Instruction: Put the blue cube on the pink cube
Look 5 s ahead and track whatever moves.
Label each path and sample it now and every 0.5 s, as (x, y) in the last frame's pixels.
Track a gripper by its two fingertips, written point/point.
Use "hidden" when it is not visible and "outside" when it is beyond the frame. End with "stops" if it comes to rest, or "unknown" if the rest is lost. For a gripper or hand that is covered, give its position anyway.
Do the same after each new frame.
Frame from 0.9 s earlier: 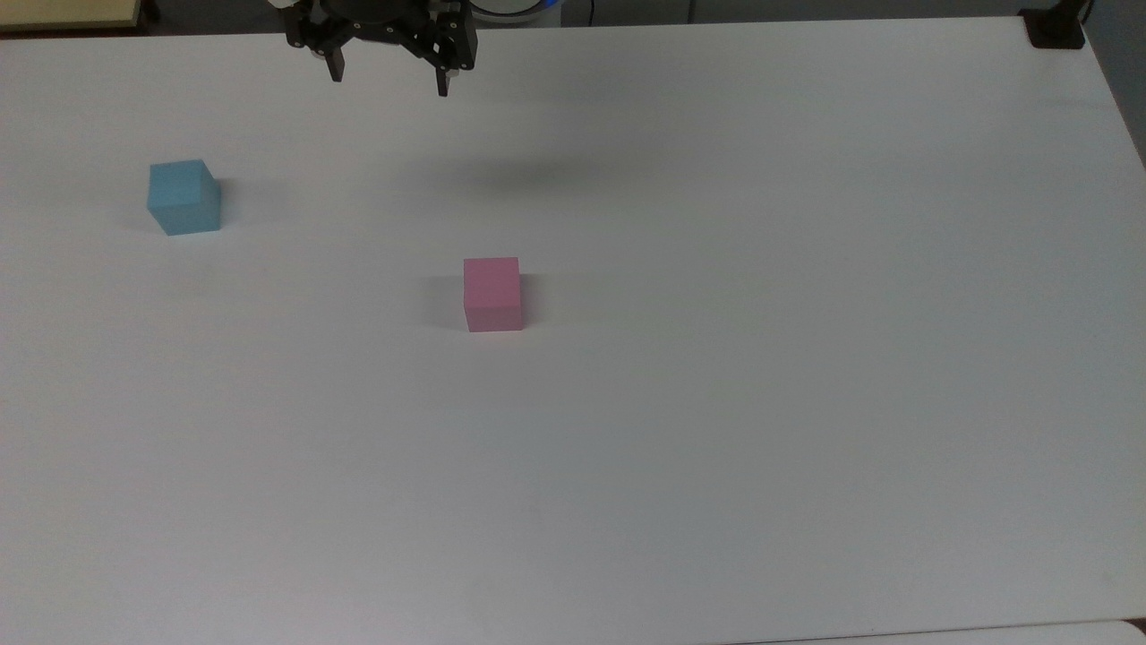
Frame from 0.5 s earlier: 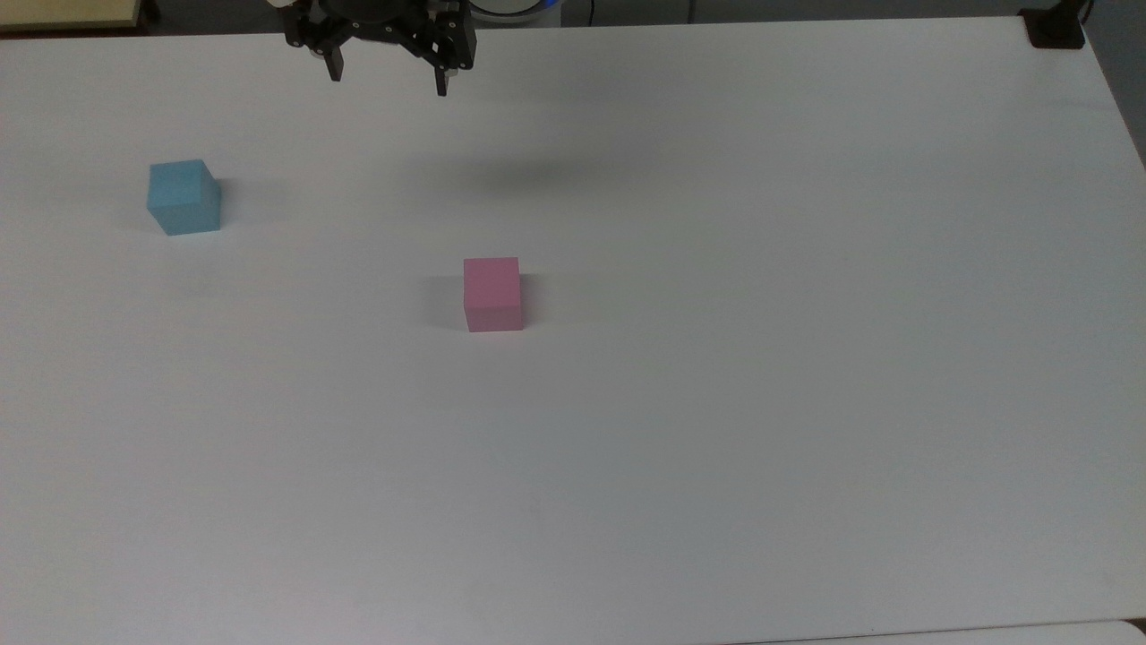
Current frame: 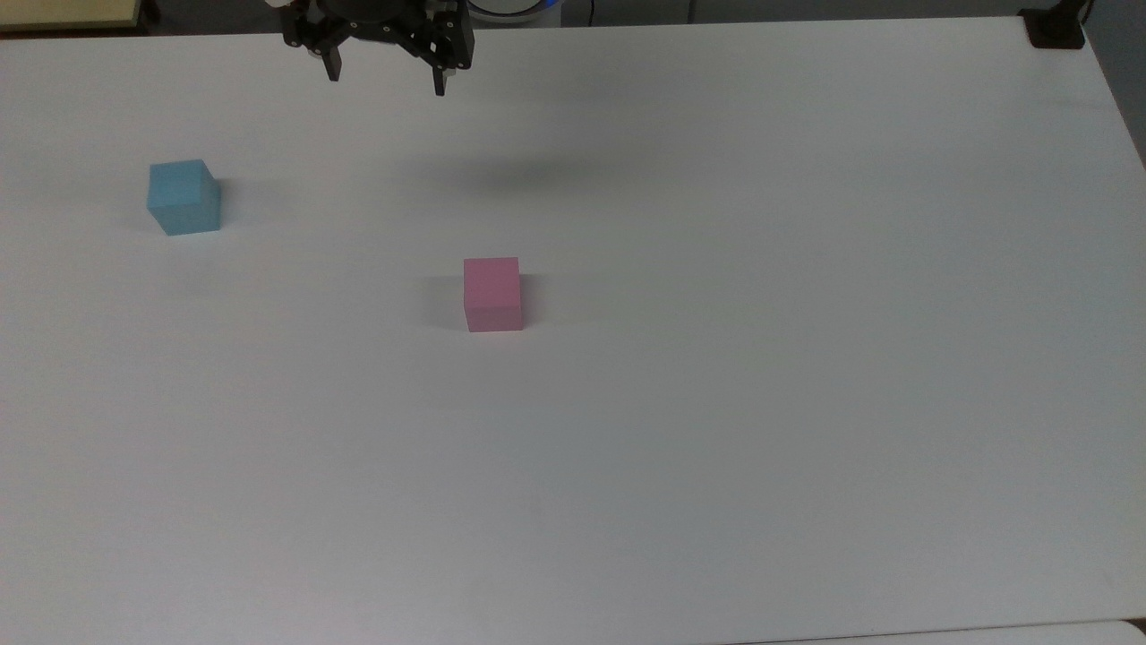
blue cube: (184, 197) (184, 197) (184, 197) (184, 197) (187, 197) (215, 188) (340, 203) (457, 225) (483, 245) (488, 253) (492, 259)
gripper: (339, 72)/(435, 86) (235, 80)/(328, 85) (130, 122)/(220, 132) (131, 173)/(215, 176) (157, 189)/(225, 186) (179, 175)/(230, 173) (321, 195)/(375, 194) (437, 216)/(491, 213) (453, 236)/(505, 234) (459, 244)/(510, 242) (449, 246)/(522, 245)

